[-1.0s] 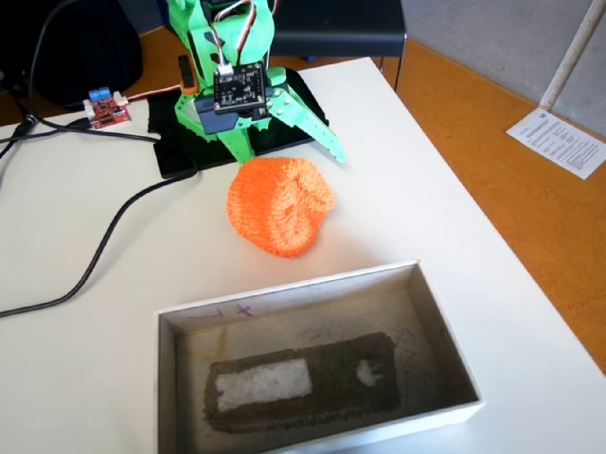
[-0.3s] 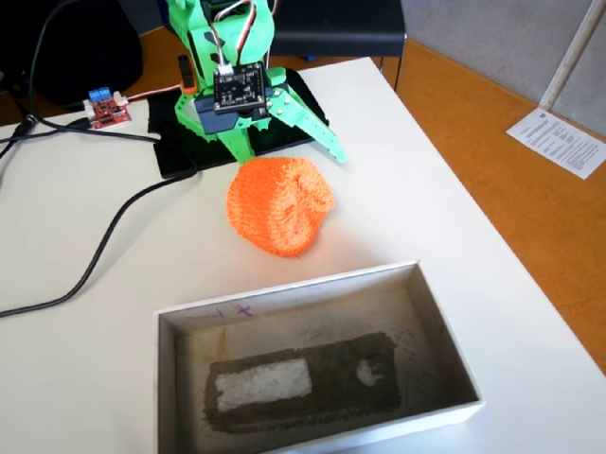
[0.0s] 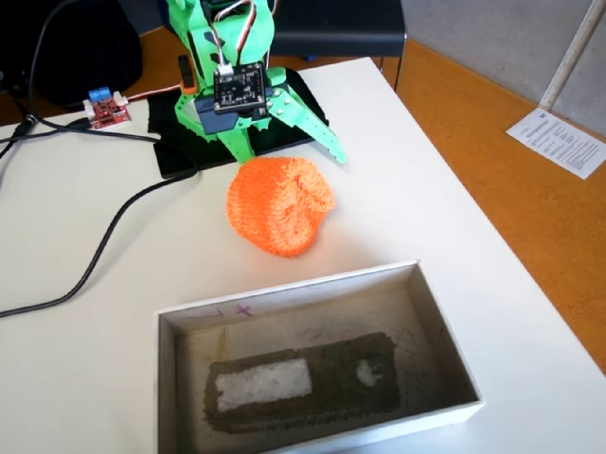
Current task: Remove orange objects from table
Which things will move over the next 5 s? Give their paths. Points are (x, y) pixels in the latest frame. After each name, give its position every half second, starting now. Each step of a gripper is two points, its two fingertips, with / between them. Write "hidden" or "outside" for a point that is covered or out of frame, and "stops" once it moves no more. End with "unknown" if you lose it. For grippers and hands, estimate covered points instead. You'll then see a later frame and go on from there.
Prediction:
orange knitted cloth: (279, 204) (279, 204) (279, 204) (296, 210) (312, 216) (331, 221) (346, 225) (304, 252) (319, 156) (291, 311) (344, 313)
white cardboard box: (311, 367) (311, 367) (311, 367) (311, 367) (311, 367) (311, 367) (311, 367) (310, 380) (312, 386) stops
green gripper: (252, 174)/(345, 162) (252, 174)/(345, 162) (252, 174)/(345, 162) (263, 180)/(344, 150) (276, 192)/(349, 143) (294, 233)/(378, 155) (305, 269)/(405, 170) (294, 269)/(334, 250) (277, 151)/(356, 133) (248, 306)/(332, 302) outside

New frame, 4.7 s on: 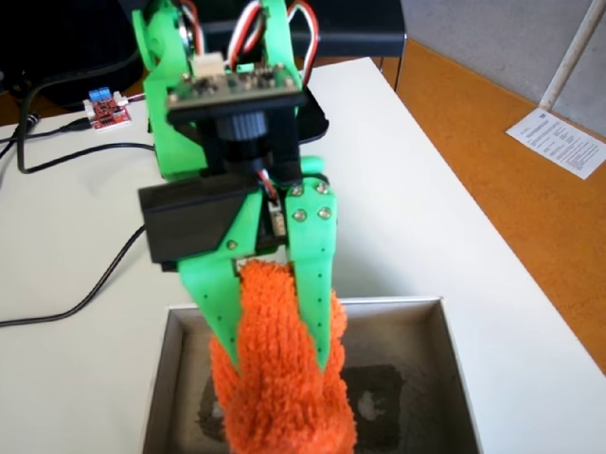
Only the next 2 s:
orange knitted cloth: (280, 374) (387, 272) (472, 191) hidden hidden
green gripper: (236, 368)/(323, 370) outside outside (387, 179)/(449, 112) (228, 200)/(309, 187)

